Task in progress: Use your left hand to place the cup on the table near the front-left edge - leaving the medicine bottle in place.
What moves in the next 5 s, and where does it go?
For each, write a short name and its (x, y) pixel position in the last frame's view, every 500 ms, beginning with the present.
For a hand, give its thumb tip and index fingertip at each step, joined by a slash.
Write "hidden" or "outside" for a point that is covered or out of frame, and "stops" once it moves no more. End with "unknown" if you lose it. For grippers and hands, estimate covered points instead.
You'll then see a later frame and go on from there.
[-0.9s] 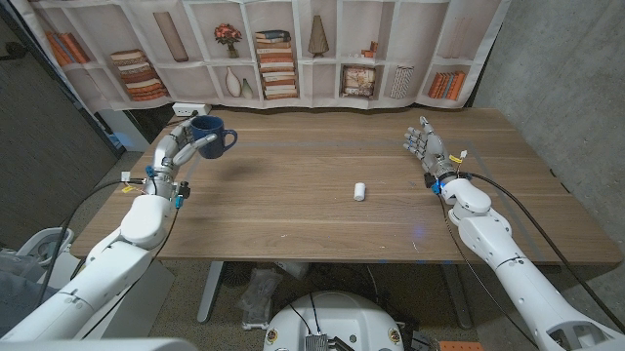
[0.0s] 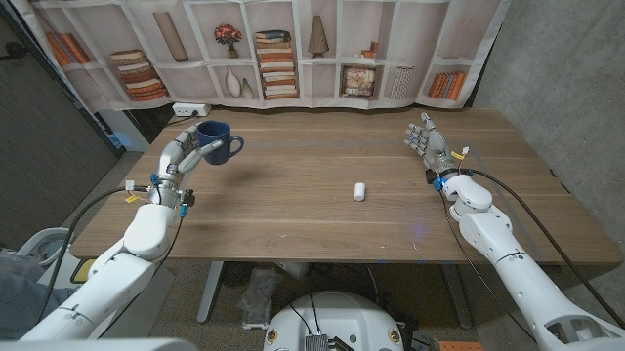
dark blue mug: (217, 142) (218, 147) (218, 154) (217, 162) (217, 168) (216, 175) (212, 180) (207, 187) (201, 196) (199, 201) (201, 206)
left robot hand: (222, 142)/(202, 123) (223, 147)/(203, 128) (222, 155)/(203, 136) (221, 163)/(202, 143) (220, 170)/(201, 150) (220, 177)/(200, 158) (217, 182)/(196, 163) (212, 190)/(190, 169) (207, 199)/(186, 178) (205, 205)/(184, 183) (208, 209)/(185, 189)

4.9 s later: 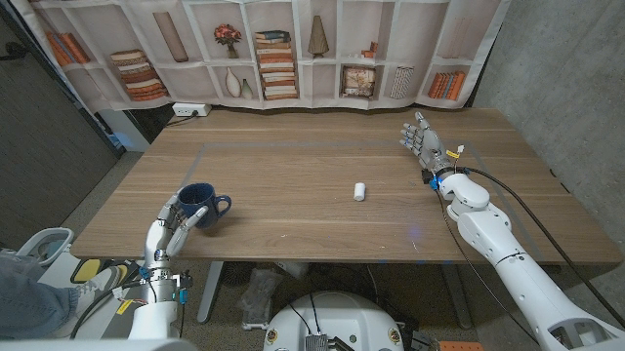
dark blue mug: (200, 205) (203, 210) (205, 213) stops
left robot hand: (207, 209)/(185, 188) (210, 213)/(187, 194) (212, 215)/(189, 198) (213, 218)/(190, 202) (213, 219)/(190, 204) (214, 220)/(190, 206) (213, 221)/(188, 207) (211, 221)/(185, 207) (209, 219)/(181, 204) (205, 216)/(175, 202) (201, 210)/(171, 195)

